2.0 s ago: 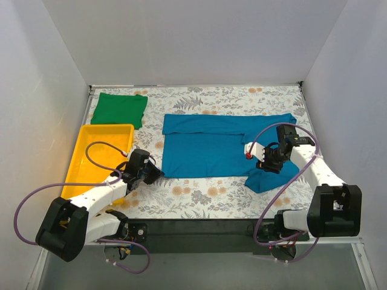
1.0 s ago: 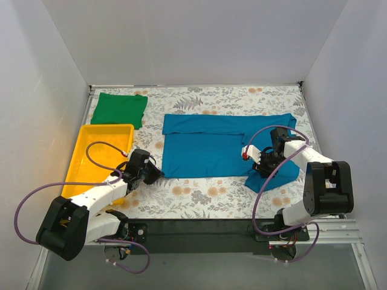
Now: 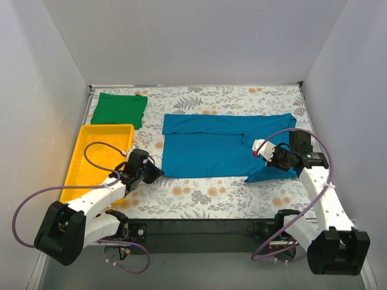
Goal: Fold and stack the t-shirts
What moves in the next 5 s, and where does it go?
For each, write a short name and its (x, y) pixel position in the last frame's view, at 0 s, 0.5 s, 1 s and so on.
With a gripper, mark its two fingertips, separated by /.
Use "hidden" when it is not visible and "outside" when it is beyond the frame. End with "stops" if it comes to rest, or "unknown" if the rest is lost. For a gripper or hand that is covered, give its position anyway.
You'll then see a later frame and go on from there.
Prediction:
robot's left gripper: (163, 170)/(163, 170) (161, 171)/(161, 171) (162, 167)/(162, 167) (164, 157)/(164, 157) (162, 153)/(162, 153) (161, 158)/(161, 158) stops
robot's right gripper: (273, 160)/(273, 160) (284, 155)/(284, 155) (293, 144)/(293, 144) (294, 134)/(294, 134) (288, 133)/(288, 133) (281, 181)/(281, 181) (282, 185)/(283, 176) (269, 179)/(273, 173) (266, 181)/(270, 176) (265, 175)/(265, 175) (251, 195)/(249, 187)

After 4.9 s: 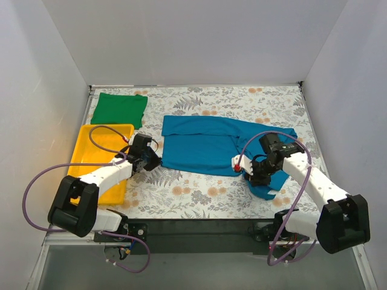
teal t-shirt: (229, 151) (231, 153) (232, 154) (232, 153) (232, 153) (237, 151) stops
robot's right gripper: (251, 186)/(251, 182) (260, 188)/(260, 182) (284, 155)/(291, 152) (287, 131)/(295, 131) (289, 131)/(292, 131) (293, 117)/(296, 117) (290, 125)/(301, 124) (280, 146)/(293, 142) (273, 186)/(274, 176) (278, 206)/(275, 197) (276, 202)/(276, 201)

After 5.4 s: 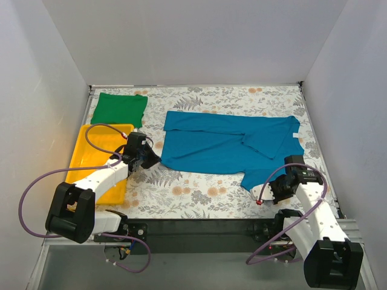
teal t-shirt: (238, 149) (236, 147) (235, 146) (233, 144) (232, 143) (230, 142) (232, 139) (234, 138) stops
robot's left gripper: (161, 157)/(161, 157) (161, 157)/(161, 157) (159, 157)/(159, 157) (159, 158)/(159, 158) (161, 164)/(161, 164) (162, 163)/(162, 163) (162, 151)/(162, 151) (163, 139)/(163, 139) (162, 135)/(162, 135) (163, 133)/(163, 133) (164, 130)/(164, 130)
robot's right gripper: (274, 191)/(274, 191) (275, 178)/(275, 178) (281, 165)/(281, 165) (285, 154)/(285, 154) (291, 146)/(291, 146) (292, 139)/(292, 139) (290, 136)/(290, 136) (291, 134)/(291, 134) stops

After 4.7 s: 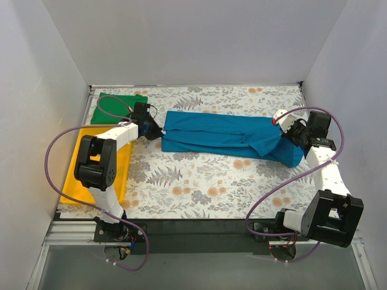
robot's left gripper: (163, 132)/(163, 132) (165, 128)/(165, 128) (167, 127)/(167, 127) (165, 129)/(168, 121) (163, 142)/(166, 135) (166, 144)/(169, 138) (169, 142)/(169, 142) (166, 150)/(166, 150) (163, 152)/(163, 152) (161, 156)/(161, 156) (161, 156)/(161, 156)

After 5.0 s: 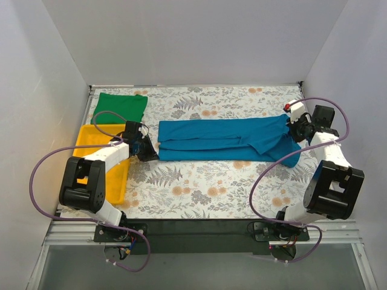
robot's left gripper: (161, 156)/(161, 156) (161, 156)/(161, 156) (161, 156)/(161, 156) (161, 156)/(161, 156) (161, 156)/(161, 156) (161, 158)/(161, 158) (161, 158)/(161, 158) (156, 150)/(160, 142) (148, 147)/(153, 138) stops
robot's right gripper: (290, 132)/(290, 132) (290, 129)/(290, 129) (285, 126)/(285, 126) (283, 123)/(283, 123) (280, 121)/(280, 121) (279, 119)/(279, 119) (279, 119)/(286, 118) (262, 130)/(268, 128) (261, 137)/(267, 137) (261, 138)/(265, 138) (260, 138)/(263, 138)

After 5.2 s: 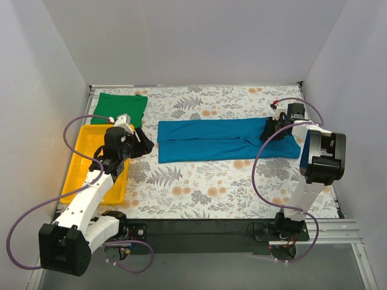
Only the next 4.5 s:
teal t-shirt: (229, 140) (229, 140) (229, 140) (229, 140) (229, 140) (229, 140) (228, 143) (226, 149) (223, 156) (221, 161)
robot's left gripper: (148, 148)/(153, 139) (148, 149)/(153, 140) (148, 149)/(153, 140) (148, 151)/(153, 142) (148, 152)/(155, 141) (148, 151)/(155, 140) (127, 145)/(134, 133) (124, 146)/(131, 134) (126, 146)/(132, 134) (153, 145)/(160, 135)
robot's right gripper: (260, 138)/(263, 138) (260, 136)/(262, 136) (255, 130)/(256, 130) (244, 122)/(247, 123) (245, 126)/(248, 124) (223, 158)/(225, 149) (180, 173)/(176, 161) (175, 163)/(174, 156) (178, 173)/(178, 173) (195, 191)/(190, 182)

